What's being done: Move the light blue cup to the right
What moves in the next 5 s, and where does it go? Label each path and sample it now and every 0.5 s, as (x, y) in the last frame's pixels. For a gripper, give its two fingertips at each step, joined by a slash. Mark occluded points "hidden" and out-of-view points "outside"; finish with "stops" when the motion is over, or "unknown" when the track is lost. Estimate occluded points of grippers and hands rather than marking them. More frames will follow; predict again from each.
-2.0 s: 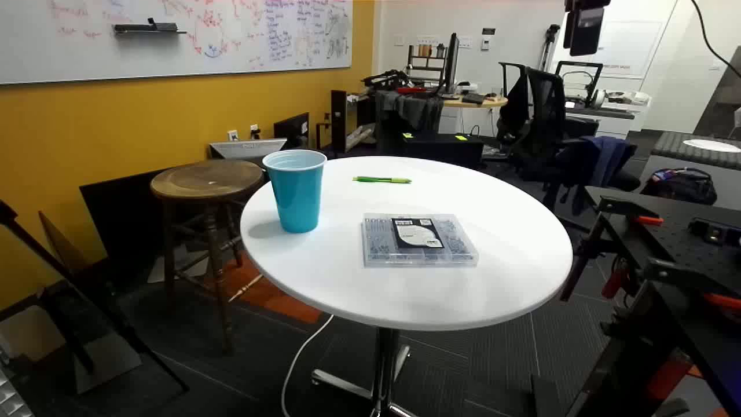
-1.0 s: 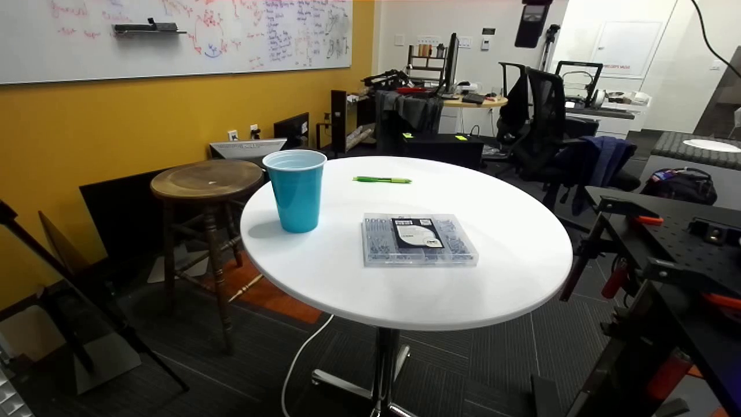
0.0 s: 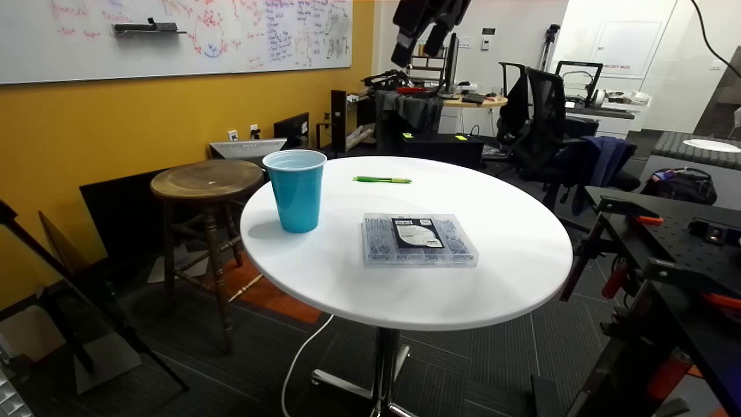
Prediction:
light blue plastic cup: (296, 190) (296, 190) (296, 190) (296, 190) (296, 190) (296, 190) (296, 190) (293, 188) (290, 184) (292, 175) (308, 154)
gripper: (427, 54)/(399, 63) (385, 59)/(352, 68) (345, 80)/(308, 87) (336, 117)/(299, 127) (344, 136)/(308, 148) (339, 133)/(302, 142) (334, 144)/(295, 153) (332, 157)/(299, 164) (320, 164)/(309, 167) (310, 161)/(307, 161) (317, 132)/(315, 132)

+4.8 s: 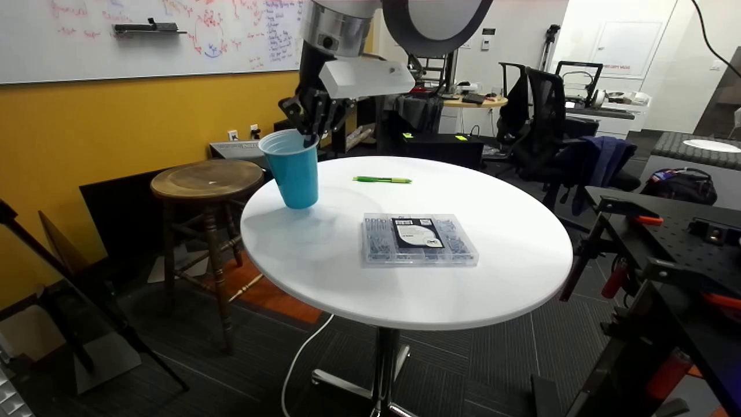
light blue plastic cup: (293, 168) (330, 134) (368, 105) (407, 110) (443, 114) (449, 122) (440, 133) (434, 145) (438, 151) stops
gripper: (311, 149)/(308, 149) (339, 105)/(337, 106) (388, 87)/(385, 87) (433, 89)/(430, 89) (464, 101)/(462, 101) (472, 108)/(469, 107) (458, 122)/(456, 122) (454, 136)/(452, 135) (459, 142)/(452, 141) (470, 143)/(441, 136) (473, 125)/(436, 115)

